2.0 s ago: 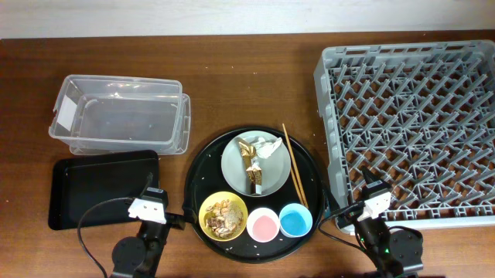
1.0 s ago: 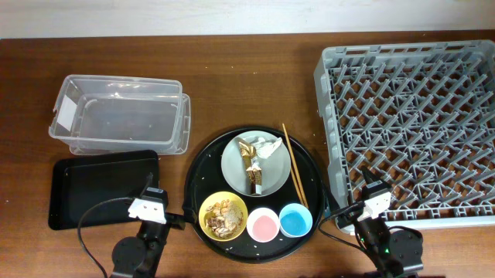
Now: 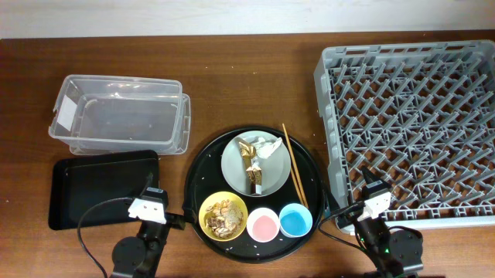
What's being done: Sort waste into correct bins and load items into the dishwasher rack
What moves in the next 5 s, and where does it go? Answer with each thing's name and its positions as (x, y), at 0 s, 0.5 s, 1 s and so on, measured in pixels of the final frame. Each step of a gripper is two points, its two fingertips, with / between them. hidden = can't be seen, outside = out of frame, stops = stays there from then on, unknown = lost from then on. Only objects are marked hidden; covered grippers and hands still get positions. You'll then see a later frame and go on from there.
pink cup: (263, 225) (263, 225) (263, 225) (263, 225) (263, 225) (263, 225) (263, 225) (263, 225) (263, 225) (261, 216) (256, 183)
robot's left gripper: (152, 175)/(193, 182) (153, 175)/(193, 182) (152, 175)/(193, 182) (152, 175)/(193, 182) (153, 175)/(193, 182) (153, 175)/(193, 182) (159, 174)/(198, 184) (160, 175)/(202, 195) (201, 190)/(232, 206) (257, 212)/(265, 216) (242, 161)/(242, 161)
robot's right gripper: (323, 181)/(360, 167) (323, 181)/(360, 167) (323, 181)/(360, 167) (323, 181)/(360, 167) (323, 181)/(360, 167) (323, 181)/(360, 167) (323, 181)/(360, 167) (325, 192)/(361, 176) (325, 163)/(363, 163) (339, 172)/(380, 174) (325, 176)/(359, 170)

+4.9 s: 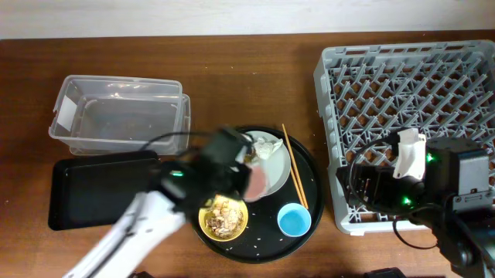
pink cup: (254, 183) (261, 183) (372, 151) (374, 172) (360, 175) (354, 176) hidden hidden (354, 176) stops
blue cup: (294, 220) (294, 220) (294, 220) (294, 220) (294, 220) (285, 192) (288, 174) (291, 177) (394, 169) (387, 180) (383, 187)
robot's left gripper: (240, 181)/(240, 181) (256, 170)/(256, 170) (246, 160)/(258, 173) (226, 174)/(254, 184) (260, 188)/(287, 210) (274, 209)/(274, 209) (278, 163)/(278, 163) (284, 164)/(284, 164) (256, 163)/(273, 175) (241, 161)/(267, 172) (203, 192)/(239, 199)
robot's right gripper: (339, 172)/(379, 174) (266, 202)/(272, 168) (367, 170)/(390, 173) (360, 170)/(387, 181) (365, 158)/(399, 169) (364, 168)/(400, 180) (302, 183)/(313, 157) (291, 192)/(292, 171) (382, 168)/(401, 177) (380, 168)/(409, 187) (344, 168)/(377, 170)

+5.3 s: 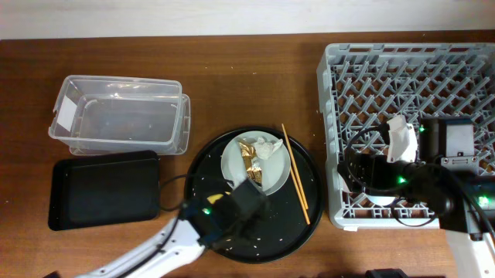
yellow bowl: (224, 216) (225, 211) (211, 184) (127, 164) (122, 174) (131, 164) (217, 139) (238, 171) (237, 219) stops
food scraps: hidden hidden hidden (121, 171) (123, 195) stops
gold wrapper: (251, 165) (251, 165) (254, 165) (254, 165) (254, 165) (254, 165) (254, 165) (254, 165) (254, 165) (254, 165) (188, 137)
robot's left gripper: (233, 219)/(249, 225) (244, 220)/(249, 223) (235, 184)/(235, 184) (139, 152)/(139, 152) (120, 166)/(120, 166) (134, 151)/(134, 151) (217, 144)/(217, 144) (270, 191)/(270, 191) (250, 206)/(280, 220) (244, 151)/(268, 157) (239, 153)/(239, 153)

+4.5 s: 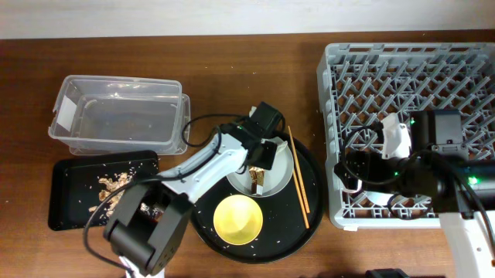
gold wrapper: (254, 165) (188, 137) (131, 114) (116, 110) (116, 110) hidden hidden (108, 111) stops
crumpled white tissue: (271, 148) (274, 148) (275, 148) hidden hidden hidden (150, 114) stops
robot's left gripper: (244, 151)/(268, 157) (239, 153)/(239, 153) (146, 99)/(173, 90) (266, 145)/(287, 161) (232, 114)/(233, 114) (126, 104)/(167, 103) (122, 137)/(173, 141) (152, 131)/(197, 148) (174, 173)/(211, 192) stops
robot's right gripper: (336, 170)/(369, 174) (335, 170)/(369, 174) (335, 173)/(369, 177) (335, 172)/(370, 177) (335, 172)/(370, 177) (334, 172)/(370, 177) (333, 172)/(371, 177) (333, 172)/(371, 177) (333, 172)/(371, 177) (333, 172)/(371, 177) (261, 198)/(295, 190)

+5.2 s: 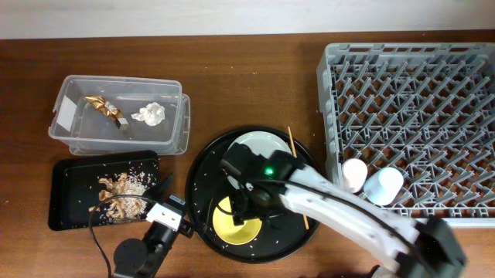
yellow bowl: (237, 219) (245, 219) (379, 116) (387, 117) (390, 118) (375, 120) (369, 121) (369, 121) hidden hidden hidden
grey plate: (259, 164) (259, 164) (259, 164) (259, 164) (259, 164) (259, 164) (254, 163) (286, 137) (401, 97) (428, 103) (414, 107)
robot's right gripper: (239, 217)/(270, 212) (268, 218)/(268, 218) (407, 135)/(407, 135) (421, 120)/(421, 120) (379, 132)/(395, 130) (287, 141)/(309, 139) (272, 194)/(285, 199) (306, 132)/(306, 132) (457, 106)/(457, 106) (443, 99)/(443, 99) (425, 91)/(426, 90)

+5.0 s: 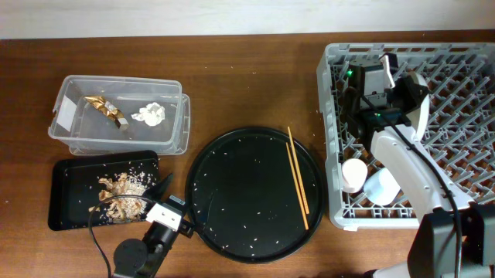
wooden chopstick: (299, 169) (299, 169) (299, 169) (299, 169) (299, 169) (304, 155) (352, 107) hidden hidden hidden hidden
wooden chopstick: (298, 185) (298, 185) (298, 185) (298, 185) (298, 185) (298, 185) (298, 185) (298, 185) (298, 185) (323, 134) (353, 90)
robot's right gripper: (425, 91)/(426, 90) (381, 73)/(409, 60) (270, 167)/(291, 146) (291, 168)/(304, 165) (290, 172)/(300, 170) (298, 163)/(298, 163) (353, 97)/(354, 97) (326, 116)/(347, 114) (291, 183)/(305, 181) (293, 169)/(294, 168) (355, 94)/(356, 94)

